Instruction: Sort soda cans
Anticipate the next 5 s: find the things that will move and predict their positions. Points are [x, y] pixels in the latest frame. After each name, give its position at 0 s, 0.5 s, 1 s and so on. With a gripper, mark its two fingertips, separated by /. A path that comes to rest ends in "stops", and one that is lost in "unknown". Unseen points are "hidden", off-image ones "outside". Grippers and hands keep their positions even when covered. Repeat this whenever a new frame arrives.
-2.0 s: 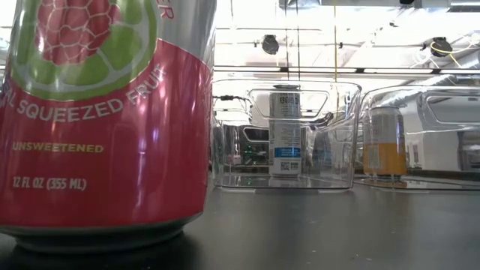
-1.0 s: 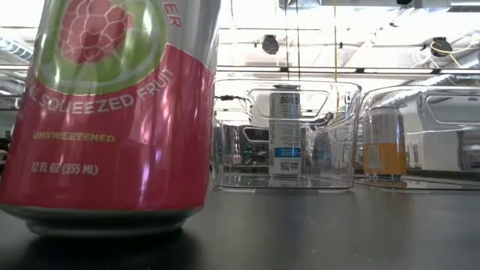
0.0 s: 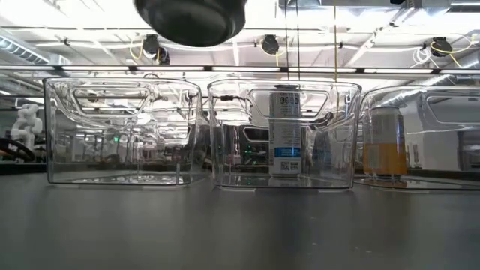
pink and silver Spindrift can: [191, 0] [185, 0] [168, 30] [153, 84] [168, 108] [182, 129] [185, 134] [188, 138] stops
robot's left gripper: outside outside [163, 10]/outside [156, 80]/[151, 65] [179, 108]/[176, 98] [183, 116]/[182, 108] [190, 113]/[191, 105] [188, 125]/[188, 118] [178, 112]/[176, 102] [126, 74]/[134, 55] [51, 29]/outside
robot's right gripper: outside/[395, 4] outside/[394, 4] outside/[375, 13] outside/[348, 23] outside/[337, 28] outside/[336, 28] outside/[336, 28] outside/[336, 27] outside/[335, 27] outside/[332, 26] outside/[330, 25]

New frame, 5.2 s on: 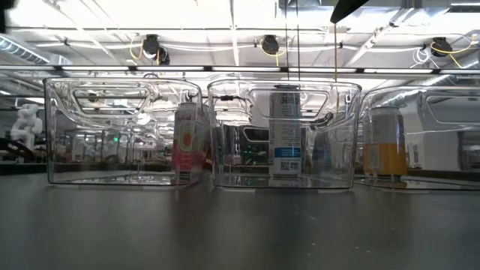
white and blue Arctic Vibe can: hidden hidden hidden hidden hidden hidden hidden hidden hidden [156, 0] [175, 25]

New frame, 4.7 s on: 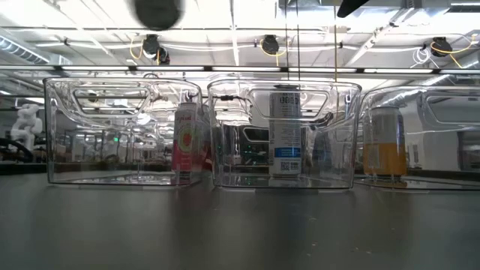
white and blue Arctic Vibe can: [156, 0] [191, 47] [226, 94] [251, 131] stops
robot's left gripper: outside outside [242, 60]/[248, 43] [246, 100]/[255, 91] [246, 101]/[255, 95] [245, 102]/[257, 93] [231, 90]/[242, 79] [199, 25]/[209, 0] outside outside outside
robot's right gripper: outside/[338, 19] outside/[338, 18] outside/[340, 13] outside/[344, 10] outside/[346, 9] outside/[350, 5] outside/[352, 4] outside/[345, 10] outside/[333, 16] outside/[320, 2] outside

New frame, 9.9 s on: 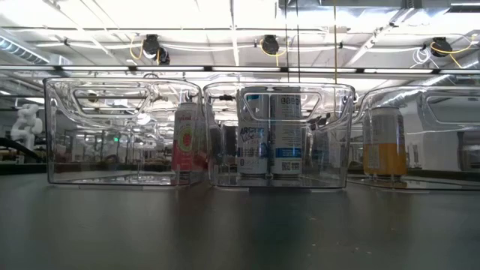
orange and silver can: hidden hidden hidden hidden hidden [41, 8] [240, 18] [286, 87] [294, 94] [328, 84] [323, 84]
robot's left gripper: outside outside outside outside outside outside outside [256, 57]/outside [252, 68]/[297, 4] [279, 54]/outside [273, 52]/outside

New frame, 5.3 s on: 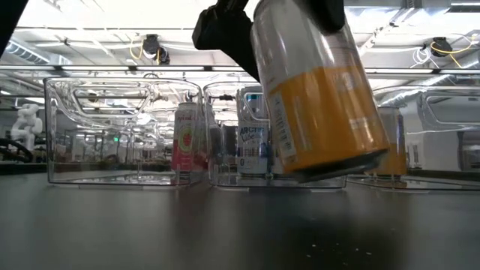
orange and silver can: [317, 89] [257, 100] [275, 92] [277, 93] [278, 94] [277, 94] [276, 99] [275, 103] [284, 105] [289, 106] [289, 106]
robot's left gripper: [274, 55]/outside [229, 66]/[267, 5] [242, 60]/outside [245, 62]/outside [246, 63]/[290, 1] [245, 62]/outside [246, 63]/[290, 1] [246, 65]/[290, 3] [245, 70]/[289, 7] [241, 72]/outside [229, 18]/outside

